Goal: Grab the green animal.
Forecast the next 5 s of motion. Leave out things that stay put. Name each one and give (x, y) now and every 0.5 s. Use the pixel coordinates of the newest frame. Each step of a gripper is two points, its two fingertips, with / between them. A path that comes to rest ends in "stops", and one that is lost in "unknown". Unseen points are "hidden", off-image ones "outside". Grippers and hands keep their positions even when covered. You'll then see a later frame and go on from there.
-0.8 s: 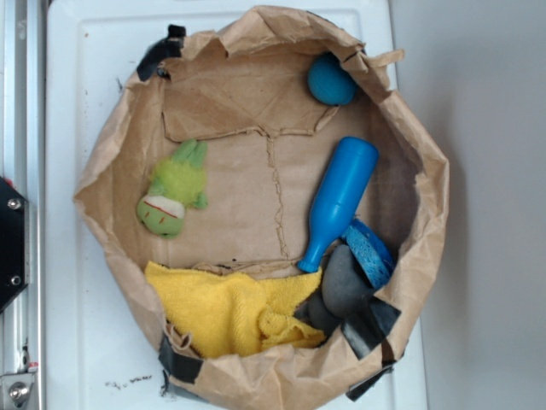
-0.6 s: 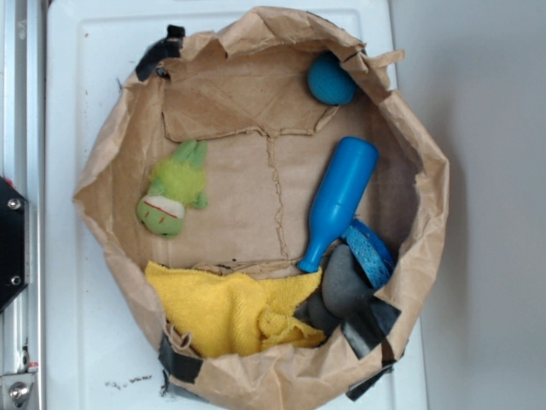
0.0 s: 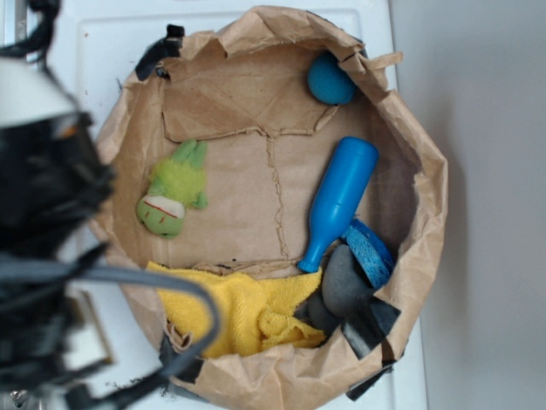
robot's right gripper: (52, 221)/(88, 361) (162, 225)/(253, 316) (165, 223)/(256, 313) (232, 200)/(296, 281) (195, 181)/(259, 251) (193, 179)/(252, 240) (191, 180)/(250, 241) (202, 199)/(265, 261) (220, 212)/(282, 269) (192, 189)/(249, 246) (160, 183)/(210, 242)

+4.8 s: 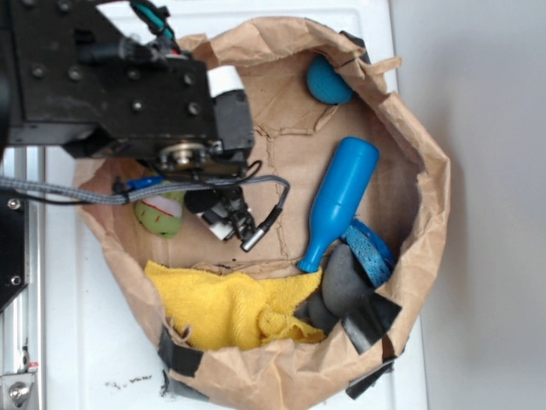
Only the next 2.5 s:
green plush frog: (173, 190) (171, 193) (169, 197) (167, 200) (184, 193) (201, 185)
robot's right gripper: (171, 181)/(224, 239) (158, 196)/(204, 253) (167, 202)/(207, 250) (174, 211)/(203, 246) (224, 224)/(260, 265) (214, 199)/(249, 255)

